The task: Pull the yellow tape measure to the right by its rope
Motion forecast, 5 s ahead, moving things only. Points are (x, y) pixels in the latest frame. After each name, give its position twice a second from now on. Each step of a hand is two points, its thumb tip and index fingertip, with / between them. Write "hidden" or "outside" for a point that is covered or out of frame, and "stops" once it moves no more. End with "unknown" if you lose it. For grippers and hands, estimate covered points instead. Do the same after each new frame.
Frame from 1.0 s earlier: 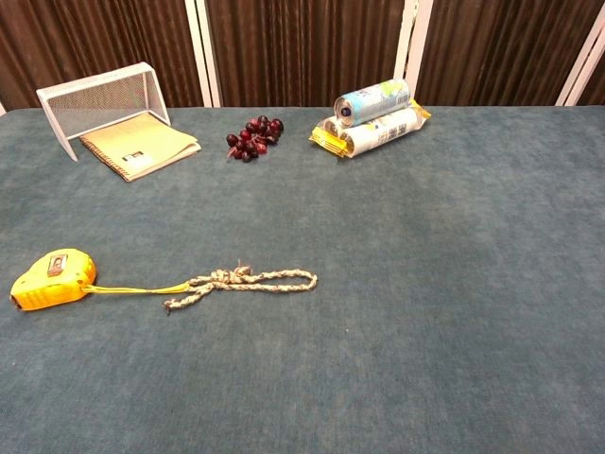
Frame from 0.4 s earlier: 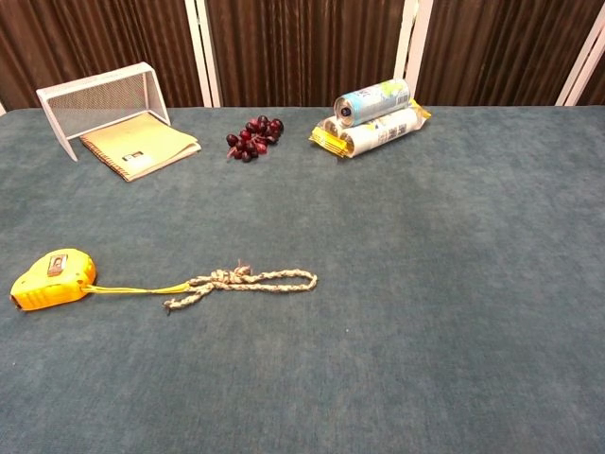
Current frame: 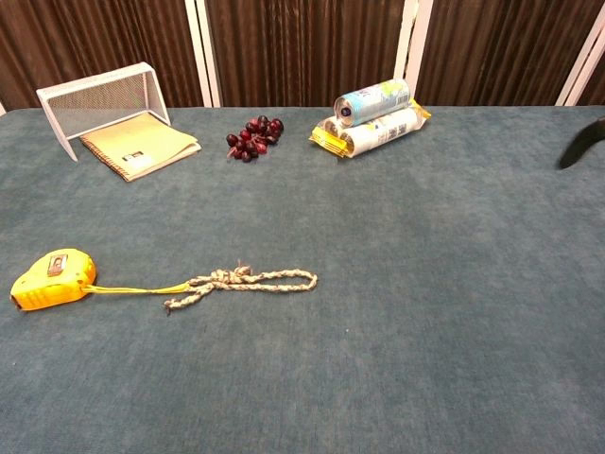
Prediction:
yellow tape measure: (55, 280) (55, 280) (55, 280) (55, 280) (55, 280) (55, 280) (80, 282) (202, 269) (309, 256) (427, 240) (505, 230)
beige braided rope: (238, 283) (238, 283) (238, 283) (238, 283) (238, 283) (238, 272) (263, 251) (374, 212) (477, 184) (565, 166) hidden
five-fingered robot hand: (603, 203)/(562, 166) (441, 274)/(417, 236) (362, 295)/(347, 266) (328, 305)/(316, 277) (309, 304)/(300, 279) (307, 282)/(310, 271) (333, 249)/(336, 241) (440, 195)/(444, 188) (546, 153)/(552, 147) outside outside

